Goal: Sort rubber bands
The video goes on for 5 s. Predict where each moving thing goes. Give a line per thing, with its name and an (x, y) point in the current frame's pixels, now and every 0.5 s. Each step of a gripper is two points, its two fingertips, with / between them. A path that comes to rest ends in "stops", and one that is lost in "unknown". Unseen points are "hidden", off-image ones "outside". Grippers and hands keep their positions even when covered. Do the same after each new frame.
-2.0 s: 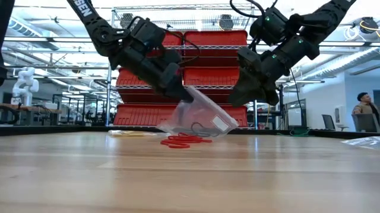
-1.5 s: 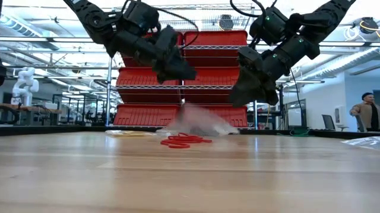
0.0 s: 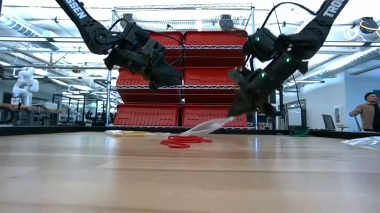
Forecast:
clear zip bag with black rubber bands: (197, 129) (210, 115) (222, 128) (229, 135) (229, 135) (232, 134) (239, 135) (237, 131) (236, 127) (231, 109) (222, 97)
robot's left gripper: (180, 83)/(180, 75) (184, 80)/(185, 75) (183, 83)/(185, 78) (183, 83)/(184, 79) (181, 86)/(183, 82) (180, 86)/(183, 82) (182, 85)/(183, 79) (182, 85)/(183, 80) (181, 85)/(184, 80) (187, 76)/(189, 70) (194, 66)/(195, 59)
robot's right gripper: (227, 118)/(227, 118) (223, 88)/(223, 88) (231, 89)/(232, 90) (248, 113)/(260, 119) (248, 130)/(263, 137) (244, 132)/(245, 133) (229, 94)/(229, 94) (233, 129)/(242, 132) (235, 136)/(236, 136) (225, 86)/(225, 86) (220, 69)/(220, 69)

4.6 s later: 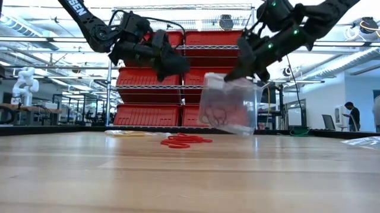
clear zip bag with black rubber bands: (230, 104) (220, 95) (218, 93) (218, 93) (218, 94) (218, 94) (218, 96) (214, 96) (208, 96) stops
robot's left gripper: (190, 70)/(191, 63) (195, 65)/(196, 57) (197, 64)/(199, 57) (202, 68)/(204, 61) (203, 64)/(203, 64) (204, 64)/(204, 64) (203, 66)/(203, 66) (203, 66)/(203, 66) (200, 64)/(200, 64) stops
robot's right gripper: (224, 80)/(224, 80) (219, 67)/(219, 67) (218, 65)/(218, 65) (217, 64)/(217, 64) (218, 62)/(219, 63) (209, 52)/(211, 58) (203, 64)/(203, 65) (207, 69)/(207, 69) (215, 78)/(215, 78) (227, 85)/(227, 85) (241, 92)/(241, 92)

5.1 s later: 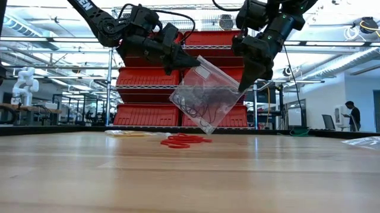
clear zip bag with black rubber bands: (207, 95) (200, 109) (198, 123) (196, 136) stops
empty clear zip bag: (374, 143) (374, 143) (374, 143) (374, 143) (352, 142) (309, 140) (256, 137) (257, 137) (258, 130) (251, 106) (237, 99)
robot's left gripper: (199, 63)/(199, 63) (191, 84)/(193, 83) (188, 86)/(192, 83) (186, 77)/(189, 75) (180, 73)/(184, 72) (178, 75)/(182, 74) (172, 81)/(176, 81) (172, 82)/(175, 81) (173, 81)/(176, 81) (181, 75)/(182, 75) (194, 57)/(191, 53)
robot's right gripper: (241, 92)/(241, 92) (246, 92)/(248, 94) (301, 101)/(299, 102) outside outside (289, 140)/(289, 140) (266, 120)/(265, 120) (261, 143)/(259, 139) (248, 118)/(248, 118) (241, 77)/(241, 77) (230, 68)/(230, 68)

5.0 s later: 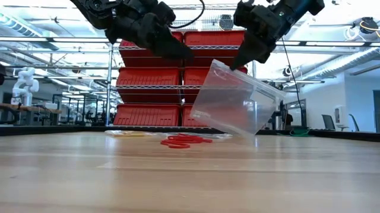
empty clear zip bag: (237, 99) (227, 96) (226, 96) (226, 97) (226, 97) (226, 98) (222, 99) (221, 99) stops
robot's left gripper: (194, 56)/(191, 52) (204, 65)/(202, 60) (209, 58)/(208, 54) (209, 58)/(209, 58) (208, 59)/(208, 59) stops
robot's right gripper: (231, 68)/(231, 68) (224, 63)/(224, 63) (223, 63)/(223, 63) (222, 61)/(222, 61) (216, 52)/(219, 56) (212, 61)/(213, 62) (222, 70)/(222, 71) (243, 83)/(243, 83) (258, 90)/(258, 90) (241, 64)/(242, 66) (230, 73)/(230, 73)

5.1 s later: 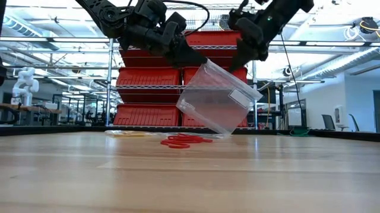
empty clear zip bag: (218, 98) (214, 96) (214, 97) (212, 92) (213, 93) (208, 83) (212, 83) (218, 86) (220, 90) (214, 95) (196, 94)
robot's left gripper: (206, 60)/(206, 60) (206, 60)/(206, 60) (207, 60)/(207, 60) (210, 56)/(210, 56) (212, 55)/(212, 55) (218, 46)/(218, 46) (217, 50)/(217, 50) (213, 56)/(213, 56) (213, 57)/(213, 57) (206, 58)/(206, 58) (180, 51)/(180, 51)
robot's right gripper: (228, 72)/(228, 72) (216, 85)/(216, 85) (209, 83)/(209, 83) (209, 81)/(214, 84) (210, 77)/(212, 79) (199, 70)/(200, 70) (201, 75)/(209, 83) (208, 62)/(217, 73) (220, 51)/(226, 60) (232, 37)/(237, 47) (217, 63)/(218, 74)

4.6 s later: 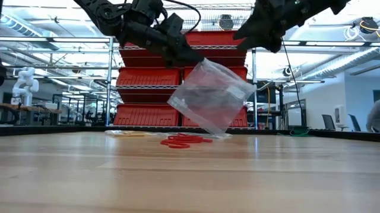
empty clear zip bag: (213, 96) (192, 93) (170, 89) (164, 84) (164, 83) (165, 82) (166, 79) stops
red rubber band: (178, 146) (178, 146) (178, 146) (175, 145) (165, 130) (164, 67) (176, 34) (182, 26) (182, 24) (184, 26) (186, 29)
red rubber band: (175, 142) (175, 142) (175, 142) (173, 141) (174, 128) (185, 55) (199, 22) (204, 17) (204, 14) (204, 17) (205, 20)
robot's left gripper: (203, 58)/(203, 58) (175, 50)/(175, 50) (160, 48)/(160, 48) (154, 44)/(154, 44) (154, 44)/(154, 44) (155, 43)/(155, 43) (155, 35)/(155, 35) stops
robot's right gripper: (232, 38)/(236, 48) (212, 75)/(214, 85) (160, 115)/(175, 119) (152, 143)/(168, 144) (164, 137)/(164, 137) (170, 44)/(170, 44) (189, 15)/(189, 15) (189, 17)/(189, 17) (190, 9)/(190, 9) (190, 8)/(190, 8) (193, 12)/(193, 12)

